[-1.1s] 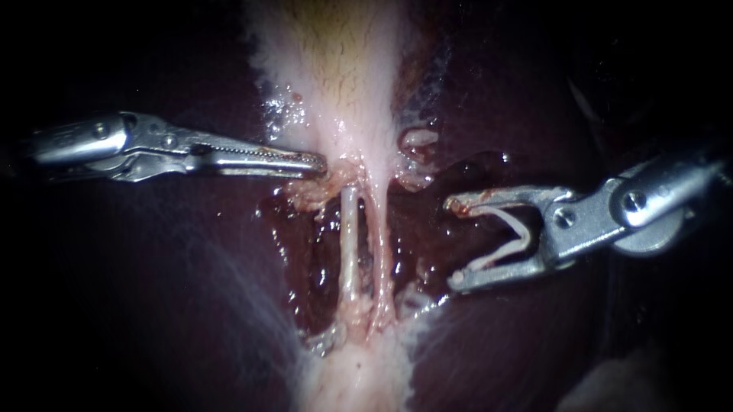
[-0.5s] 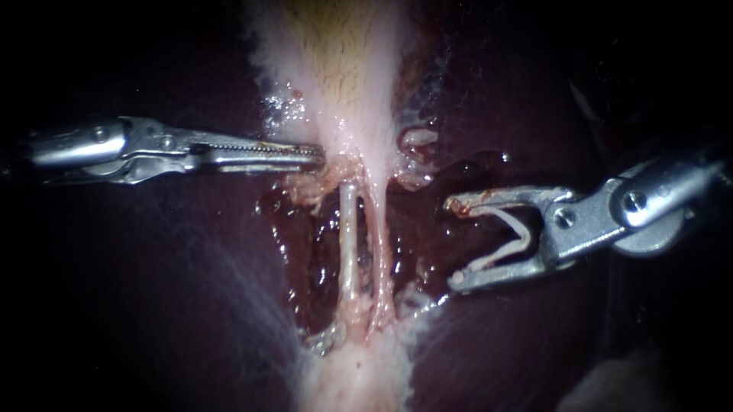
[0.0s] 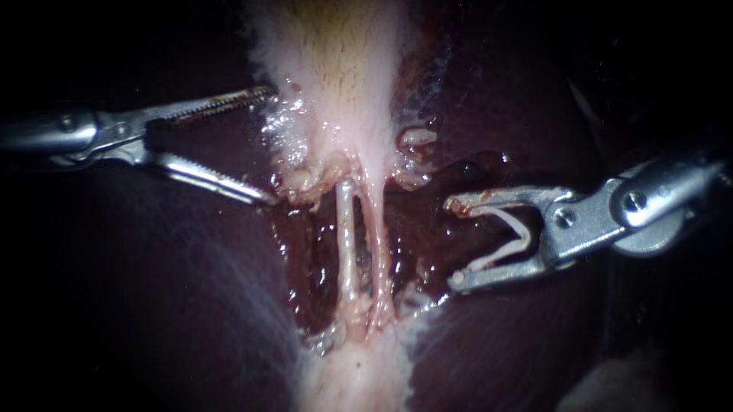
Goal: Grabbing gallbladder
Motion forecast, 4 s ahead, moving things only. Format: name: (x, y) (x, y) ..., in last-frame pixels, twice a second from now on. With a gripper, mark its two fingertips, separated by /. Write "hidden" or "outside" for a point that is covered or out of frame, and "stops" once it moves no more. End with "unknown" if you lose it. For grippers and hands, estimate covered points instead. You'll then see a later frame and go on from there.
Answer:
left gripper: (273, 92)/(276, 201) (291, 100)/(290, 211) (308, 108)/(304, 220) (326, 117)/(318, 229) (326, 126)/(317, 215) (325, 135)/(316, 201) (320, 150)/(317, 178) (312, 146)/(315, 159) (289, 125)/(292, 140)

